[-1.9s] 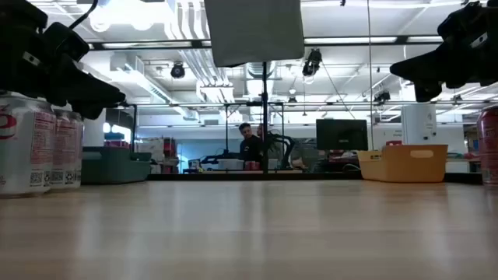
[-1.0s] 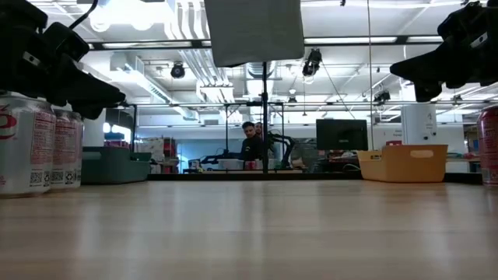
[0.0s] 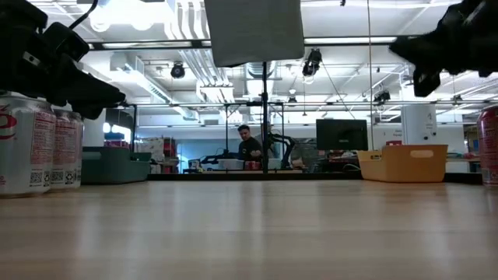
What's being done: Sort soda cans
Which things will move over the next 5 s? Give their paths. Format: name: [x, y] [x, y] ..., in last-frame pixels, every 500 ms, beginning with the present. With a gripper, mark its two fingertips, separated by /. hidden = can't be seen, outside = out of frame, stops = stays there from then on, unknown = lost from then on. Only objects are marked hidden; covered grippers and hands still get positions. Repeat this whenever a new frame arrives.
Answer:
red soda can: [496, 145] [496, 145] [496, 145] [496, 145] [496, 145] [496, 145] [492, 145] [482, 145] [482, 145] [421, 102] [386, 104]
right gripper: [388, 47]/[420, 96] [377, 45]/[425, 77] [412, 67]/[440, 82] [445, 88]/[456, 88] [474, 107]/[482, 102] [494, 119]/[496, 112] [485, 121]/[496, 116] [471, 127]/[495, 121] [480, 135]/[495, 128] [418, 91]/[436, 87] [379, 96]/[397, 92]

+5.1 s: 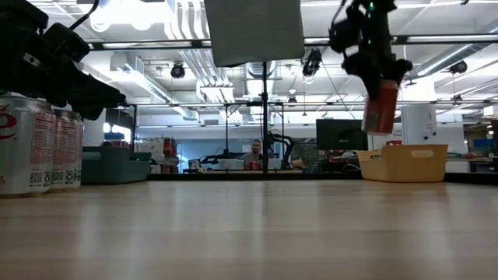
red soda can: [381, 107] [389, 124] [378, 101] [426, 101] [465, 140] [468, 143] [466, 145] stops
yellow plastic basket: [403, 163] [403, 163] [403, 163] [403, 163] [403, 163] [403, 163] [403, 163] [403, 163] [402, 162] [390, 154] [351, 129]
left gripper: [126, 98]/[93, 119] [126, 98]/[93, 119] [126, 98]/[93, 119] [126, 98]/[93, 119] [126, 98]/[93, 119] [126, 98]/[93, 119] [126, 98]/[93, 119] [126, 98]/[93, 119] [126, 98]/[93, 119] [127, 94]/[94, 117] [130, 72]/[98, 106]
right gripper: [373, 100]/[391, 96] [380, 119]/[398, 115] [371, 93]/[391, 90] [423, 89]/[437, 86] [461, 128]/[472, 122] [450, 113]/[462, 108] [408, 116]/[424, 114] [387, 147]/[403, 144] [390, 164]/[397, 159] [377, 149]/[381, 146] [332, 114]/[336, 112]

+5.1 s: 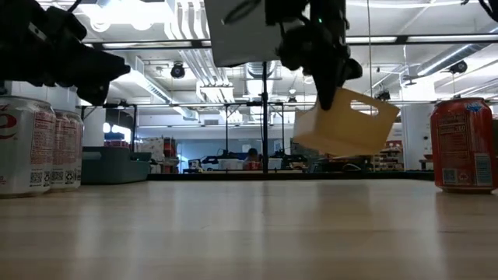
yellow plastic basket: [345, 125] [367, 142] [363, 159] [358, 160] stops
green plastic basket: hidden hidden hidden hidden hidden hidden hidden hidden [66, 31] [160, 93] [232, 149]
left gripper: [130, 69]/[98, 105] [121, 14]/[94, 52] [52, 4]/[47, 49] outside outside outside outside outside outside [185, 105]/[190, 105] [215, 138]/[221, 138]
right gripper: [326, 110]/[330, 107] [340, 131]/[344, 128] [330, 157]/[335, 154] [309, 152]/[324, 148] [277, 115]/[303, 117] [225, 61]/[258, 76] [180, 49]/[213, 65] [213, 49]/[238, 52] [270, 42]/[287, 29] [345, 78]/[338, 76] [399, 120]/[374, 126]

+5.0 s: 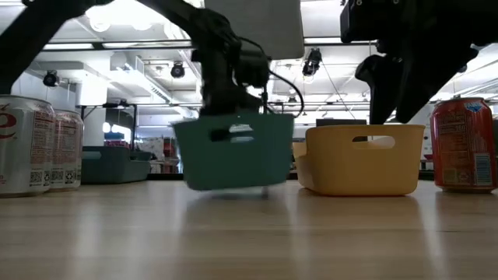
red soda can: [463, 145] [463, 145] [463, 145] [463, 145] [463, 145] [463, 145] [463, 145] [470, 145] [480, 145] stops
yellow plastic basket: [359, 160] [361, 160] [362, 160] [364, 160] [371, 160] [374, 160] [374, 160] [389, 159] [404, 159] stops
green plastic basket: [235, 152] [254, 161] stops
left gripper: [218, 141]/[223, 141] [237, 151]/[241, 151] [232, 152]/[236, 149] [212, 104]/[204, 97] [150, 101]/[145, 94] [144, 130]/[138, 124] [144, 145]/[138, 138] [153, 149]/[147, 142] [161, 149]/[154, 143] [158, 156]/[153, 150] [160, 161]/[154, 154]
right gripper: [402, 123]/[376, 128] [413, 133]/[383, 135] [409, 136]/[380, 138] [423, 172]/[393, 161] [434, 168]/[410, 159] [426, 169]/[415, 162] [425, 168]/[417, 162] [437, 168]/[431, 162] [457, 168]/[446, 161] [474, 169]/[451, 160] [481, 167]/[459, 157]

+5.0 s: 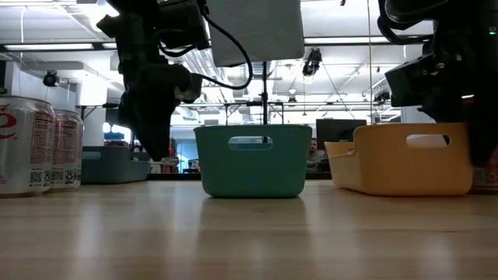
blue-gray plastic basket: [109, 165] [109, 165] [109, 165] [109, 165] [109, 165] [109, 165] [114, 161] [123, 156] [132, 150] [136, 138] [105, 141]
left gripper: [160, 161]/[154, 154] [160, 161]/[154, 154] [161, 155]/[155, 148] [183, 148]/[177, 142] [165, 139]/[160, 132] [140, 137]/[139, 132] [137, 145]/[136, 141] [144, 147]/[142, 144] [151, 149]/[148, 146] [159, 124]/[155, 122] [133, 126]/[131, 124]
right gripper: [481, 167]/[459, 157] [486, 168]/[452, 154] [496, 152]/[455, 145] [489, 119]/[445, 118] [425, 92]/[394, 93] [365, 81]/[341, 82] [353, 76]/[332, 80] [358, 75]/[338, 80] [363, 74]/[345, 81] [366, 76]/[346, 82] [368, 76]/[347, 81]

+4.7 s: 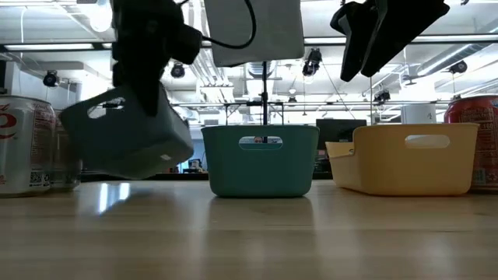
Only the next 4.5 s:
blue-gray plastic basket: [128, 135] [90, 145] [85, 156] [108, 156] [117, 160] stops
silver Diet Coke can: [16, 145] [5, 145] [0, 145] stops
silver Diet Coke can: [54, 149] [39, 149] [32, 149] stops
left gripper: [153, 116]/[149, 114] [119, 133]/[119, 130] [107, 156]/[110, 152] [124, 162]/[126, 158] [134, 162]/[136, 158] [137, 163]/[137, 158] [123, 125]/[121, 120] [87, 111]/[86, 107] [48, 107]/[47, 103] [8, 102]/[8, 98]
right gripper: [366, 77]/[345, 82] [370, 75]/[348, 81] [374, 72]/[351, 79] [377, 68]/[349, 75] [379, 66]/[347, 73] [381, 64]/[348, 72] [381, 63]/[348, 72] [378, 69]/[346, 77] [374, 76]/[345, 83] [370, 83]/[343, 89]

